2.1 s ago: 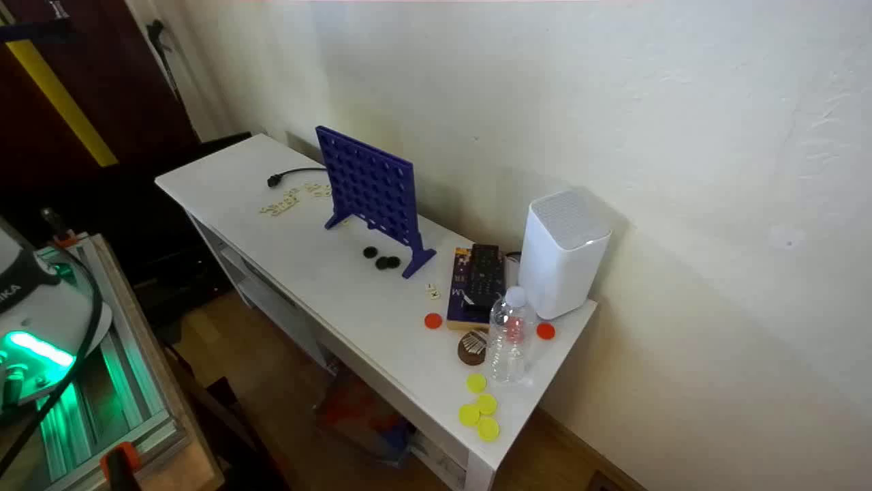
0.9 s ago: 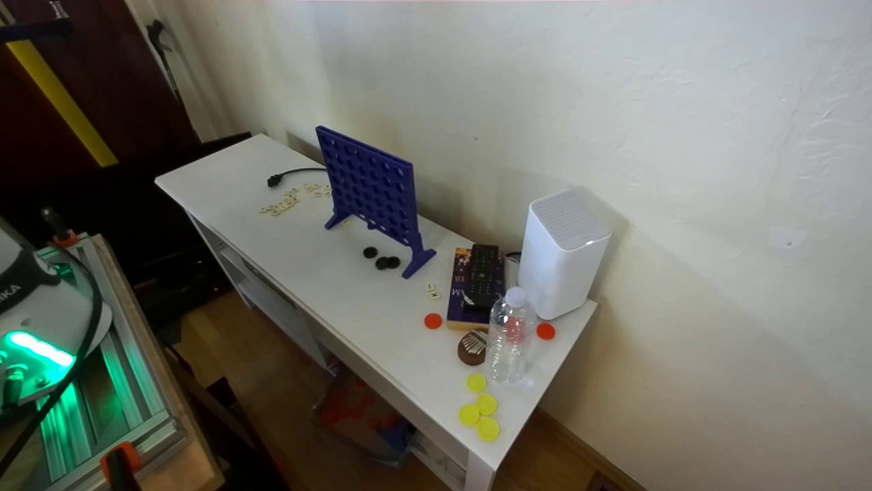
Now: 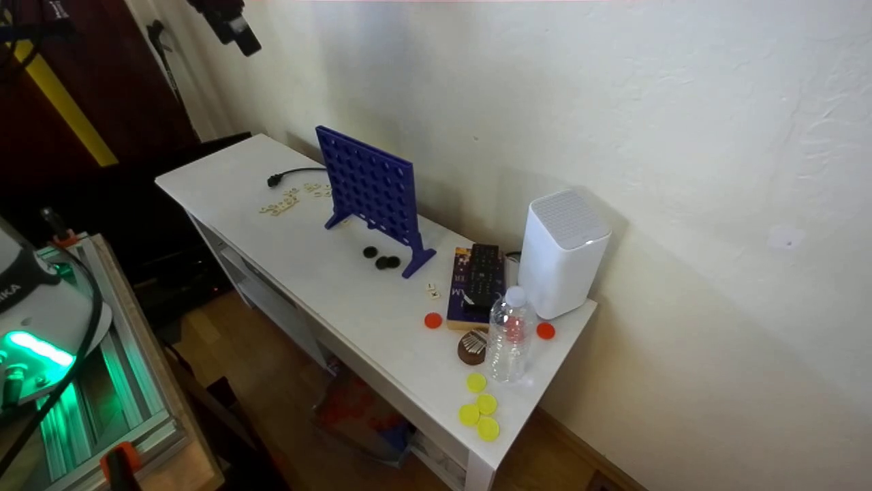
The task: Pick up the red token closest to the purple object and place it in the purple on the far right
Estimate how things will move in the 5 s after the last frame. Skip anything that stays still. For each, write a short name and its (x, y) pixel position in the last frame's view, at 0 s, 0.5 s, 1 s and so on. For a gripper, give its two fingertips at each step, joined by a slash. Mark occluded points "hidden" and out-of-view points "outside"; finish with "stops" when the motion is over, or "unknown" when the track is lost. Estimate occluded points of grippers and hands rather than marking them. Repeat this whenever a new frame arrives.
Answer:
gripper: (254, 48)/(234, 39) (317, 144)/(301, 124) (329, 250)/(323, 217) (317, 289)/(316, 253) (313, 287)/(313, 251) (345, 279)/(344, 244) (388, 310)/(386, 272) (396, 317)/(394, 278) (407, 313)/(404, 274) (418, 325)/(416, 285) (425, 331)/(423, 294)

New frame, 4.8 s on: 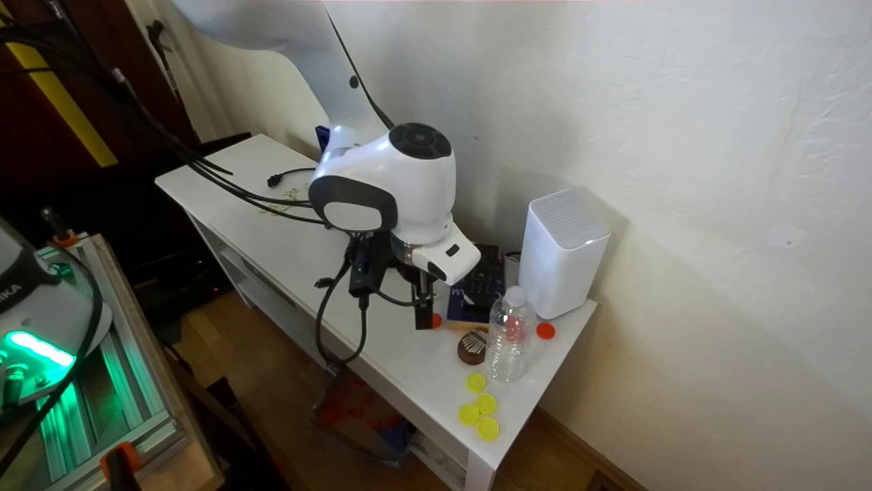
red token: (433, 321) (433, 321) hidden (433, 321) (433, 321) (430, 325) (403, 331) (375, 295) (342, 214) (328, 121) (346, 72)
gripper: (423, 328)/(421, 289) (428, 334)/(427, 304) (434, 338)/(433, 305) (438, 339)/(439, 308) (437, 342)/(439, 313) (439, 335)/(440, 321) (411, 343)/(413, 329) (386, 308)/(385, 291) (357, 220)/(350, 204) (330, 123)/(319, 107) (354, 67)/(343, 48)

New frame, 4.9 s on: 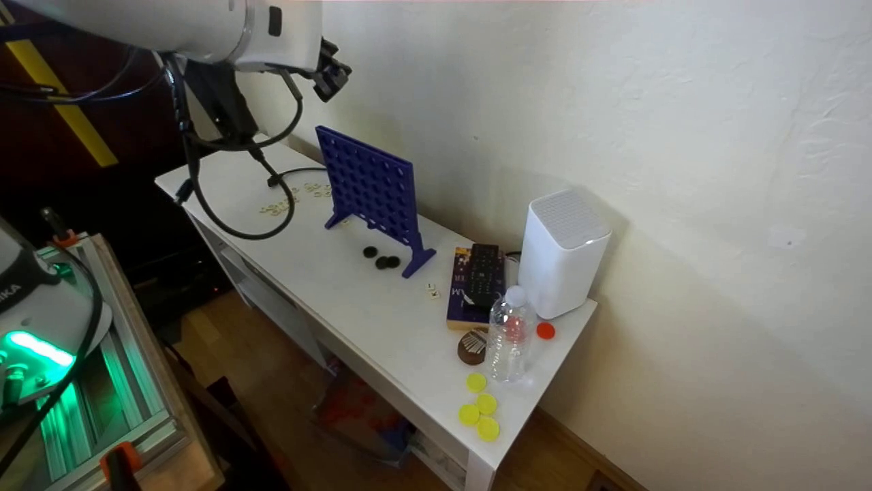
red token: (338, 72) (367, 72) (370, 100) (377, 102) (382, 108) (385, 119) (387, 123) (387, 134) stops
gripper: (345, 76)/(334, 57) (381, 77)/(369, 59) (381, 106)/(370, 89) (385, 97)/(374, 81) (393, 114)/(381, 100) (393, 129)/(382, 115) (396, 124)/(384, 111) (396, 137)/(384, 125) (401, 147)/(390, 135) (400, 146)/(389, 134) (395, 141)/(383, 129)

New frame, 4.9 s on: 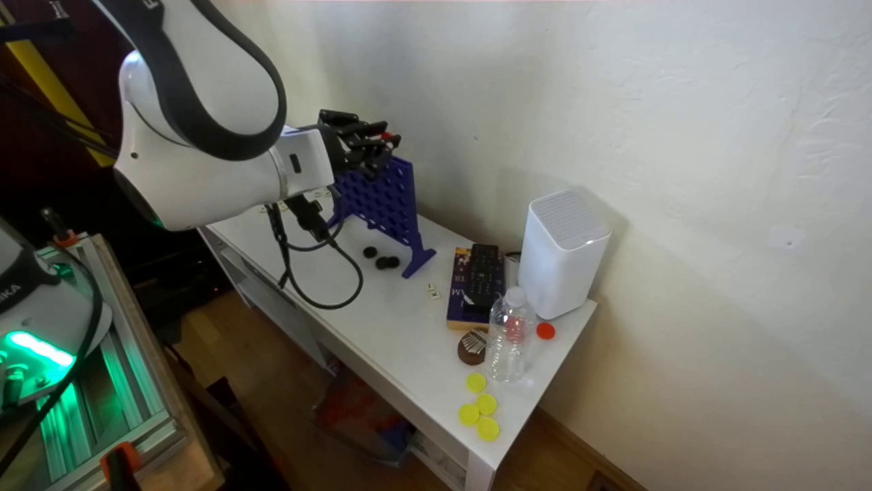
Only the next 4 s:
red token: (387, 138) (390, 140) (392, 142) (397, 145) (401, 147) (400, 151) (399, 154) hidden hidden
gripper: (395, 141)/(383, 130) (395, 141)/(383, 130) (397, 144)/(386, 133) (406, 148)/(395, 137) (408, 149)/(397, 139) (408, 154)/(397, 144) (407, 157)/(396, 146) (408, 158)/(392, 143) (411, 163)/(380, 131)

